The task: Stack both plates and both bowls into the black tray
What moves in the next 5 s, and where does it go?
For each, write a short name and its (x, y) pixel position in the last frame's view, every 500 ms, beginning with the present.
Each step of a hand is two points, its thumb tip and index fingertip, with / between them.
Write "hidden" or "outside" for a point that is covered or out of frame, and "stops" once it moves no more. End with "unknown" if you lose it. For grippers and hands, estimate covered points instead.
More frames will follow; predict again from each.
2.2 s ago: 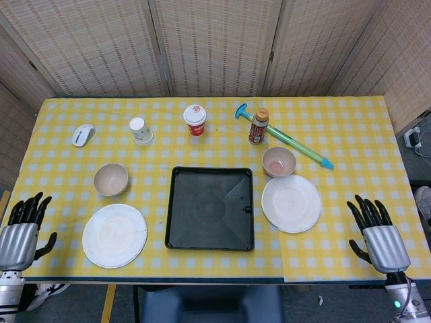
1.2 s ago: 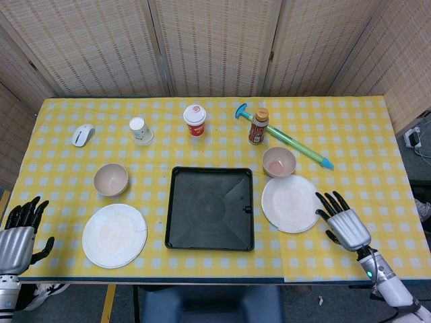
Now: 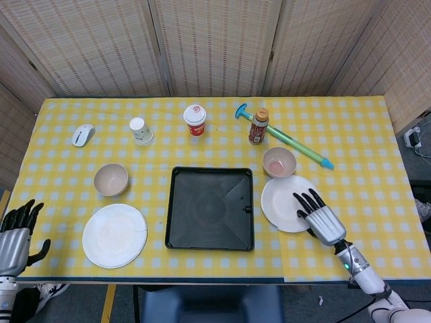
white paper plate: (290, 203) (289, 204) (287, 204) (267, 203) (227, 201) (207, 196) (204, 194) (207, 201) (211, 207) stops
left robot hand: (48, 240)/(43, 204) (48, 241)/(43, 205) (48, 242)/(43, 205) (50, 243)/(45, 206) (48, 243)/(43, 206) (43, 241)/(36, 205) (40, 238)/(34, 202) (45, 238)/(39, 202) (50, 240)/(45, 204) (62, 245)/(59, 207) (82, 263)/(85, 232)
right robot hand: (308, 229)/(299, 215) (304, 225)/(299, 216) (304, 221)/(300, 213) (286, 217)/(281, 209) (245, 211)/(236, 202) (222, 200)/(214, 194) (221, 199)/(211, 192) (227, 211)/(213, 200) (240, 219)/(220, 202) (273, 224)/(258, 189) (318, 233)/(315, 195)

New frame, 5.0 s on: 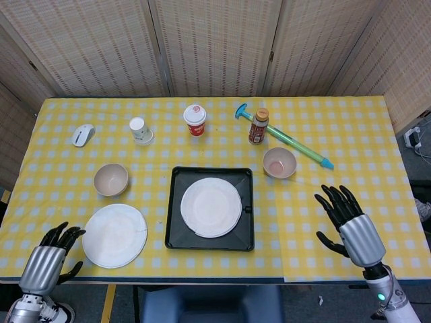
white paper plate: (114, 236) (114, 236) (114, 236) (114, 236) (114, 236) (115, 236) (115, 235) (117, 230) (118, 229) (116, 223) (131, 216)
left robot hand: (82, 262)/(85, 231) (82, 264)/(85, 235) (84, 271)/(87, 252) (89, 272)/(93, 255) (93, 266)/(95, 252) (95, 265)/(98, 252) (99, 265)/(101, 252) (102, 260)/(103, 251) (103, 259)/(104, 252) (99, 255)/(101, 247) (113, 248)/(115, 241)

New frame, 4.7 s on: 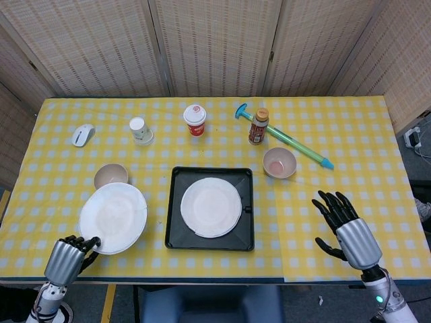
white paper plate: (113, 218) (146, 215) (176, 211) (195, 207) (207, 206) (212, 208) stops
left robot hand: (97, 252)/(99, 244) (128, 245)/(130, 238) (156, 239)/(159, 231) (175, 230)/(179, 224) (189, 227)/(193, 221) (195, 227)/(207, 214) (189, 230)/(208, 207) (154, 221)/(166, 199) (115, 205)/(120, 191) (110, 201)/(113, 190) (110, 197)/(111, 191)
right robot hand: (317, 238)/(312, 201) (321, 238)/(320, 200) (326, 238)/(327, 199) (332, 235)/(336, 196) (336, 233)/(342, 192) (337, 232)/(343, 192) (335, 235)/(341, 195) (331, 239)/(334, 200) (328, 239)/(329, 199) (327, 237)/(328, 197) (328, 234)/(329, 195)

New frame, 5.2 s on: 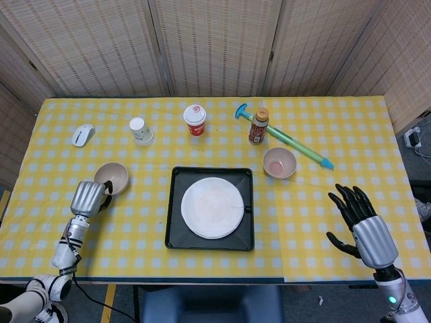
beige bowl: (111, 179) (125, 178) (156, 188) (195, 199) (210, 203) (213, 207) stops
left robot hand: (110, 196)/(110, 191) (119, 195)/(118, 191) (147, 207)/(148, 202) (183, 218)/(187, 213) (199, 221)/(200, 216) (201, 225)/(206, 212) (184, 227)/(197, 194) (117, 222)/(120, 188) (59, 243)/(48, 205) (53, 245)/(40, 203) (46, 243)/(32, 201)
right robot hand: (328, 233)/(329, 194) (326, 233)/(327, 194) (325, 239)/(326, 200) (330, 242)/(334, 203) (338, 243)/(345, 202) (340, 243)/(348, 203) (339, 245)/(346, 206) (332, 242)/(332, 203) (328, 217)/(320, 180) (321, 190)/(315, 172) (299, 182)/(294, 169)

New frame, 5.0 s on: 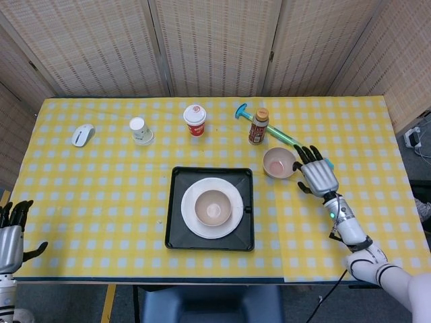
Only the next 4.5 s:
beige bowl with pink bottom: (279, 163) (279, 163) (279, 163) (276, 161) (248, 179) (223, 198) (216, 204) (215, 206) stops
left robot hand: (46, 243)/(32, 201) (46, 243)/(32, 201) (45, 244)/(30, 202) (45, 244)/(30, 202) (42, 244)/(25, 201) (37, 243)/(18, 201) (34, 243)/(15, 201) (35, 244)/(16, 201) (40, 246)/(23, 203) (53, 251)/(43, 207)
right robot hand: (299, 182)/(294, 169) (289, 180)/(285, 172) (286, 178)/(285, 174) (285, 177)/(283, 173) (261, 196)/(259, 192) (239, 213)/(235, 209) (230, 218)/(227, 214) (232, 219)/(226, 210) (263, 220)/(250, 192) (345, 223)/(343, 188)

